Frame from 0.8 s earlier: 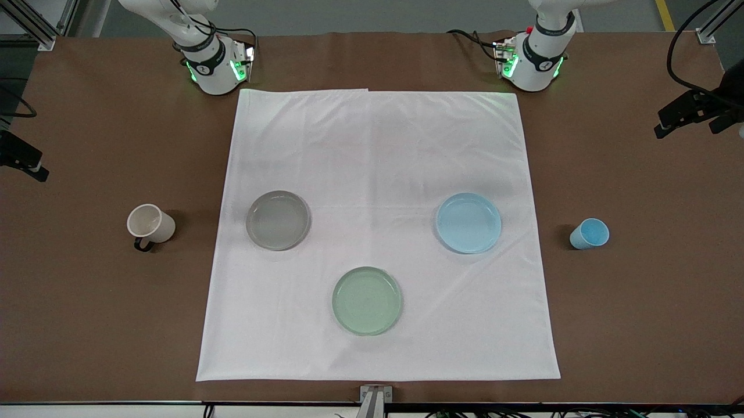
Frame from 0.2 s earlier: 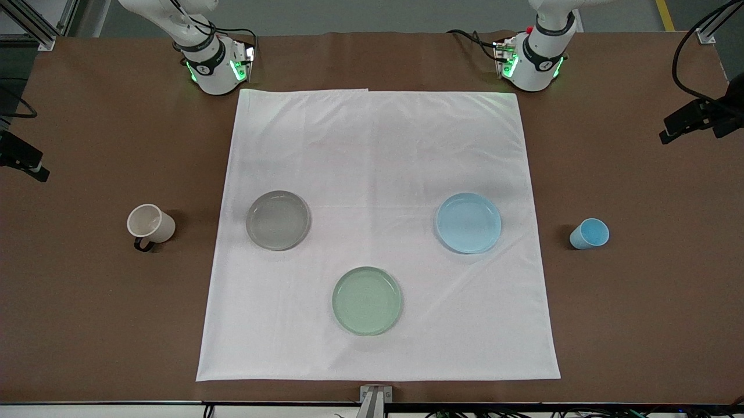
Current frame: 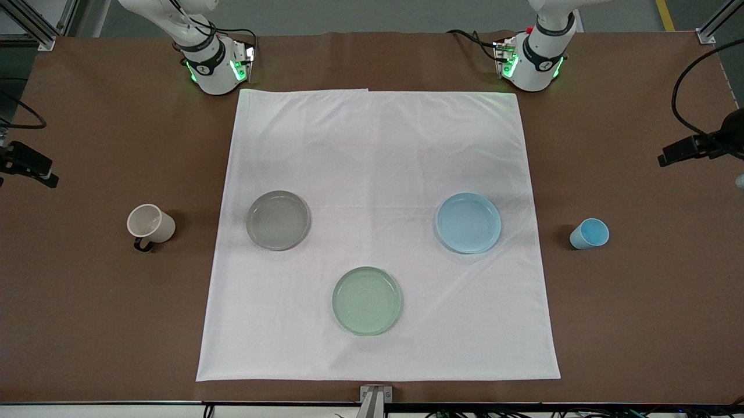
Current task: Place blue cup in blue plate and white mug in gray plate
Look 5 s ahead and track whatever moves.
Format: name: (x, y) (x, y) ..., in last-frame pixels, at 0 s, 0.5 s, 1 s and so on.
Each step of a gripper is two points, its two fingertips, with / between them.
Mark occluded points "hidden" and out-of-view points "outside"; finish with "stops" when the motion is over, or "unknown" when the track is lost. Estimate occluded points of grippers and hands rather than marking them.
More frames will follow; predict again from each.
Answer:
blue cup: (589, 233) (589, 233) (589, 233) (589, 233) (582, 234) (543, 227) (493, 219) (476, 218) stops
white mug with black handle: (151, 225) (151, 225) (151, 225) (151, 225) (151, 225) (151, 225) (151, 225) (182, 221) (226, 214) (266, 208) (269, 213)
robot's left gripper: (662, 162)/(707, 154) (636, 211)/(673, 204) (610, 226)/(634, 221) (596, 229)/(613, 226) (598, 233)/(599, 233) (566, 225)/(567, 225) (500, 214)/(501, 214) (479, 218)/(486, 215) (507, 240)/(538, 229) (599, 226)/(640, 217) (637, 203)/(681, 193)
robot's right gripper: (2, 184)/(53, 183) (42, 210)/(86, 209) (80, 241)/(116, 243) (116, 251)/(147, 254) (128, 248)/(148, 251) (134, 246)/(146, 248) (138, 247)/(144, 248) (149, 244)/(155, 244) (213, 233)/(220, 232) (264, 237)/(271, 236) (264, 241)/(271, 241)

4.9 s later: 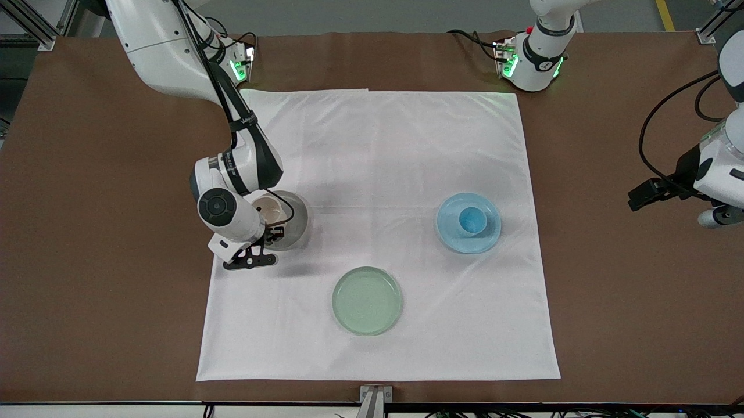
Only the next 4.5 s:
robot's left gripper: (634, 206)/(678, 196) (654, 190)/(702, 179) (654, 168)/(705, 159) (643, 132)/(692, 126) (621, 125)/(671, 121) (621, 128)/(670, 124) (623, 130)/(672, 126) (620, 136)/(670, 133) stops
robot's right gripper: (264, 242)/(270, 241) (267, 240)/(274, 239) (270, 239)/(277, 238) (243, 228)/(271, 226) (122, 175)/(161, 175) (76, 171)/(117, 172) (30, 174)/(76, 176) (9, 174)/(58, 175) (4, 174)/(55, 176) (0, 174)/(51, 175)

